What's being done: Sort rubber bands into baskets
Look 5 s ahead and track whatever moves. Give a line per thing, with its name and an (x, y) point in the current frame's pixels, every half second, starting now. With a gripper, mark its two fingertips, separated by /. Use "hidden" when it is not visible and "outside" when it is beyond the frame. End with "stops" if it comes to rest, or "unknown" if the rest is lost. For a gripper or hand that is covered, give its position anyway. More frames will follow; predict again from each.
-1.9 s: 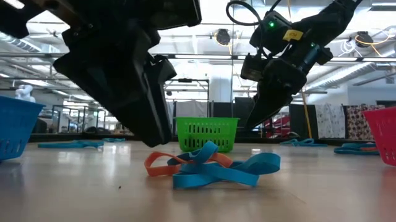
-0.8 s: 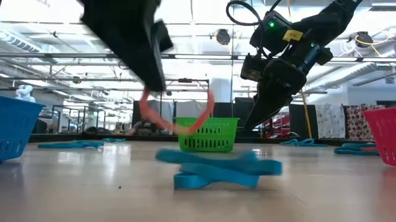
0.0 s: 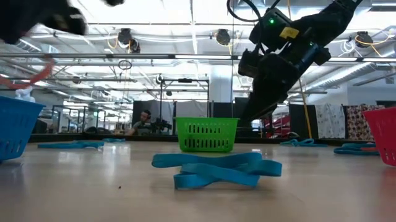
orange rubber band: (22, 71) (9, 65) hidden hidden hidden hidden hidden hidden hidden hidden hidden
orange rubber band: (371, 149) (371, 149) (371, 149) (371, 149) (371, 149) (371, 149) (371, 149) (371, 149) (371, 149) (356, 146) (296, 132)
robot's left gripper: (1, 41)/(0, 40) outside outside (65, 72)/(56, 67) (182, 92)/(181, 94) (208, 75)/(209, 73) (210, 79)/(211, 78) (211, 79)/(211, 77) (209, 83)/(209, 81) stops
robot's right gripper: (240, 120)/(239, 123) (239, 119)/(238, 122) (242, 122)/(242, 125) (242, 121)/(241, 125) (249, 123)/(248, 124) (299, 117)/(301, 118) (377, 133)/(380, 134) (390, 143)/(392, 145) (386, 147)/(387, 148) (387, 146)/(387, 146) (308, 126)/(308, 126)

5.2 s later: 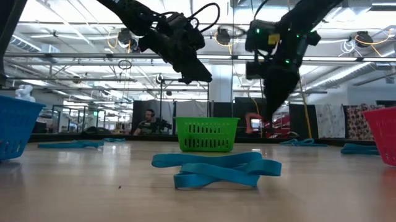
orange rubber band: (257, 123) (221, 97) (220, 96) (220, 98) (220, 97) (221, 99) (230, 103) (231, 106) (233, 110) (234, 109) (239, 107)
robot's left gripper: (211, 80)/(210, 77) (225, 79)/(225, 77) (223, 83)/(223, 80) (222, 88)/(222, 85) (223, 88)/(223, 84) (225, 86)/(225, 83) (221, 90)/(222, 88) (225, 86)/(227, 83) (230, 98)/(232, 96) (227, 101)/(228, 100) (227, 101)/(227, 100)
robot's right gripper: (264, 121)/(264, 121) (229, 98)/(229, 98) (228, 97)/(228, 97) (227, 96)/(227, 96) (227, 96)/(227, 96) (226, 96)/(226, 96) (225, 95)/(225, 95) (229, 99)/(229, 99) (227, 98)/(227, 98) (230, 100)/(230, 100) (233, 101)/(233, 101)

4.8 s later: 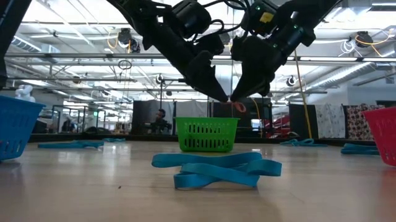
robot's left gripper: (226, 101)/(227, 101) (222, 93)/(221, 92) (229, 95)/(229, 93) (232, 97)/(233, 96) (232, 97)/(233, 97) (233, 96)/(234, 95) (232, 97)/(232, 97) (232, 102)/(231, 101) stops
robot's right gripper: (232, 100)/(232, 100) (236, 103)/(236, 103) (234, 102)/(234, 102) (233, 102)/(233, 102) (234, 101)/(234, 101) (234, 100)/(234, 100) (234, 99)/(234, 99) (232, 98)/(232, 98) (231, 99)/(231, 99) (226, 96)/(226, 96) (221, 91)/(221, 91)

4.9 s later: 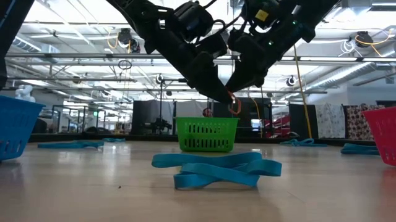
orange rubber band: (234, 102) (230, 103) (213, 96) (175, 77) (113, 54) hidden hidden hidden hidden hidden hidden
robot's left gripper: (231, 106)/(232, 104) (233, 103)/(235, 102) (230, 107)/(230, 107) (213, 108)/(213, 108) (111, 65)/(111, 65) outside outside outside (128, 63)/(121, 68) (160, 46)/(158, 44) (164, 45)/(163, 44)
robot's right gripper: (222, 92)/(222, 92) (220, 89)/(220, 89) (222, 91)/(222, 92) (237, 106)/(239, 105) (240, 108)/(242, 109) (233, 97)/(234, 99) (231, 96)/(231, 96) (230, 96)/(231, 97) (254, 101)/(258, 99) (257, 113)/(265, 114) (220, 128)/(228, 131)

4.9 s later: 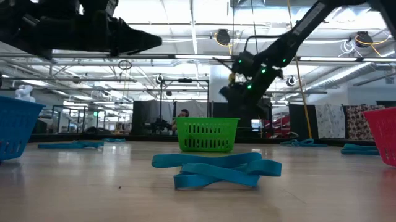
orange rubber band: hidden hidden hidden hidden hidden hidden hidden hidden (189, 97) (182, 93) (174, 89)
robot's left gripper: (162, 41)/(161, 40) (167, 54)/(167, 54) (167, 53)/(166, 53) (166, 65)/(165, 66) (166, 65)/(165, 65) (166, 64)/(164, 64) (166, 64)/(164, 64) (172, 69)/(170, 66) (174, 90)/(177, 84) (182, 91)/(184, 84) (183, 88)/(183, 88)
robot's right gripper: (225, 123)/(233, 127) (214, 140)/(223, 141) (218, 142)/(219, 142) (217, 125)/(217, 125) (223, 136)/(228, 136) (223, 144)/(230, 144) (223, 134)/(224, 134) (215, 107)/(215, 107) (188, 88)/(188, 88) (187, 87)/(187, 87) (190, 89)/(191, 89)

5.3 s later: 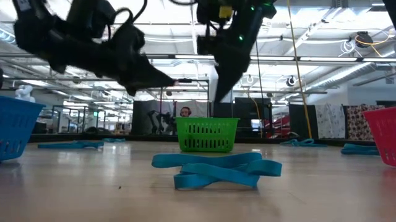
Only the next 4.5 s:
orange rubber band: (170, 86) (114, 21) hidden hidden hidden hidden hidden hidden hidden hidden
blue rubber band: (87, 144) (87, 144) (87, 144) (87, 144) (87, 144) (87, 144) (87, 144) (99, 133) (120, 116) (132, 101)
robot's left gripper: (175, 83)/(175, 83) (120, 11)/(120, 11) outside outside outside (94, 108)/(95, 107) (105, 135)/(106, 137) (100, 145)/(101, 148) (114, 137)/(114, 137) (143, 90)/(143, 90)
robot's right gripper: (218, 103)/(218, 102) (244, 97)/(244, 96) (255, 58)/(254, 61) (253, 59)/(251, 62) (253, 59)/(251, 62) (260, 71)/(257, 72) (263, 75)/(260, 76) (264, 76)/(261, 77) (262, 74)/(260, 75) (264, 57)/(261, 61)

